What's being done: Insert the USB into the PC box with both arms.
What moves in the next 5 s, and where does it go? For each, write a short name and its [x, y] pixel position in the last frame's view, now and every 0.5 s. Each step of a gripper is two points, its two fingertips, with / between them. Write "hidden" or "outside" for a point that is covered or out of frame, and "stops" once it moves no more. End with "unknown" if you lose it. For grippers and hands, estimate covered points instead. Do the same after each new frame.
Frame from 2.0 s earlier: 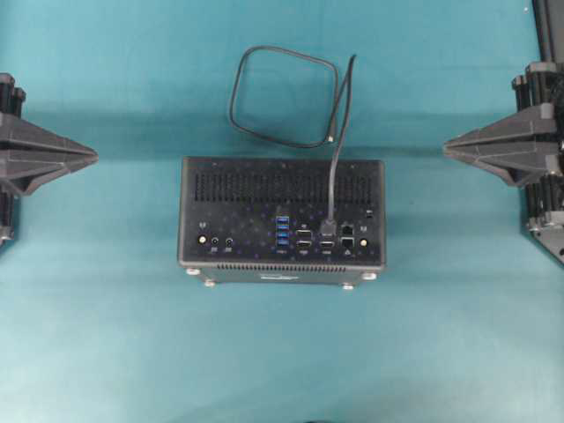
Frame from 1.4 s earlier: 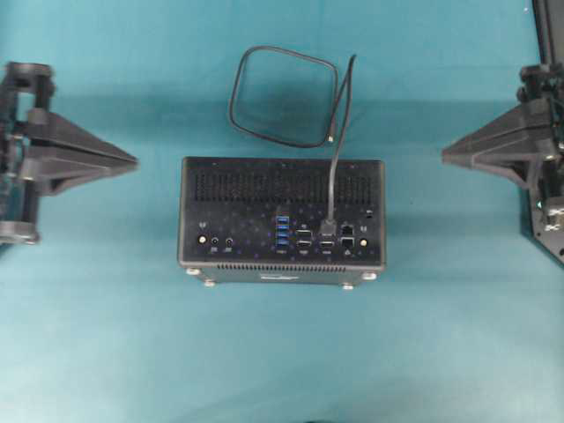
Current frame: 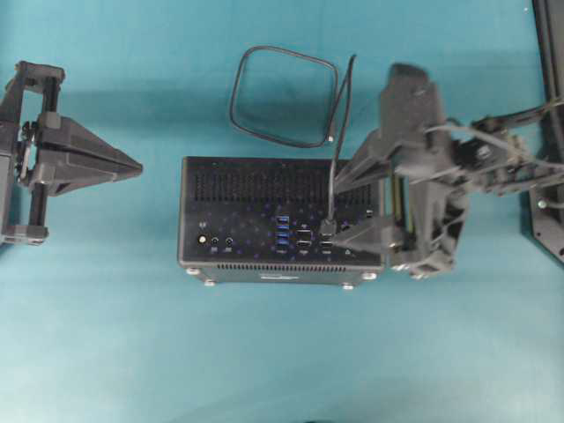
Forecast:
black USB cable plug: [328, 227] [328, 227] [328, 227] [328, 227] [326, 225] [314, 217] [284, 202] hidden hidden hidden hidden
robot's left gripper: [146, 168]/[146, 172] [141, 171]/[141, 175] [142, 172]/[141, 175] [142, 173]/[142, 177] [141, 173]/[141, 177] [136, 172]/[136, 176] [123, 171]/[123, 174] [123, 170]/[122, 174] [123, 171]/[122, 174] [119, 170]/[118, 174] [118, 170]/[117, 173]
robot's right gripper: [337, 250]/[337, 188] [336, 255]/[337, 195] [329, 252]/[330, 193] [330, 242]/[331, 201] [328, 232]/[329, 217] [314, 221]/[314, 211] [287, 203]/[287, 192] [283, 206]/[283, 195] [285, 213]/[285, 203] [289, 216]/[289, 206] [290, 223]/[290, 213]

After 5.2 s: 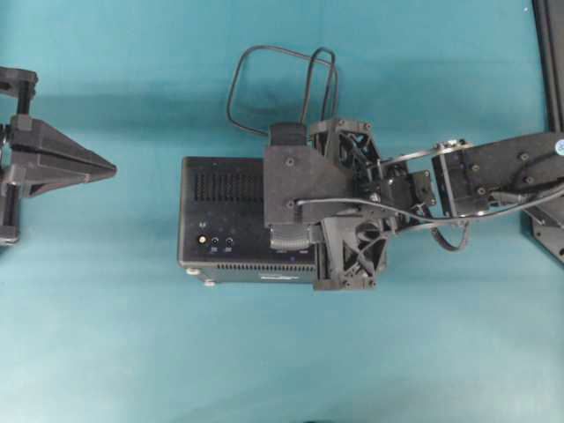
robot's right gripper: [289, 224]/[289, 214] [287, 218]/[287, 208] [287, 229]/[286, 218] [286, 220]/[285, 210] [286, 229]/[286, 219] [294, 223]/[294, 213] [289, 230]/[289, 220] [289, 224]/[289, 214] [289, 229]/[289, 219] [288, 239]/[288, 210] [288, 247]/[287, 201]

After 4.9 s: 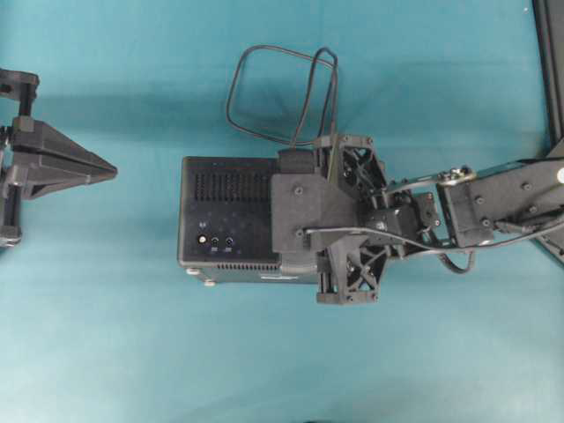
robot's right gripper: [289, 250]/[288, 204] [284, 232]/[283, 187] [279, 231]/[278, 185] [284, 223]/[285, 210] [284, 228]/[285, 217] [287, 222]/[288, 212] [286, 232]/[287, 221] [288, 208]/[289, 198] [290, 229]/[291, 219] [288, 213]/[289, 203] [287, 229]/[288, 219]

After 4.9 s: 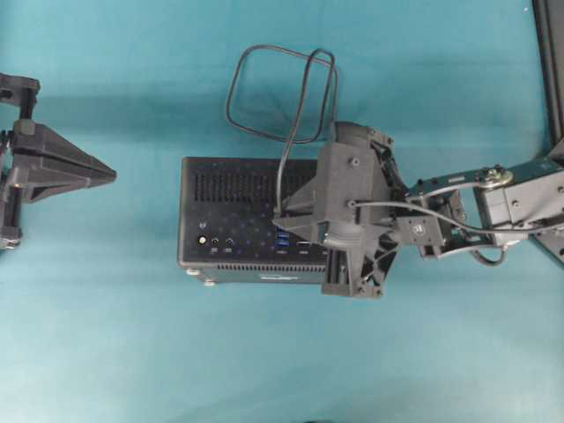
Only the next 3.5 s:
robot's right gripper: [286, 229]/[287, 218] [288, 209]/[289, 199] [288, 226]/[289, 216] [290, 208]/[291, 198] [289, 225]/[290, 215] [289, 211]/[290, 201] [288, 214]/[289, 204] [282, 217]/[284, 200]

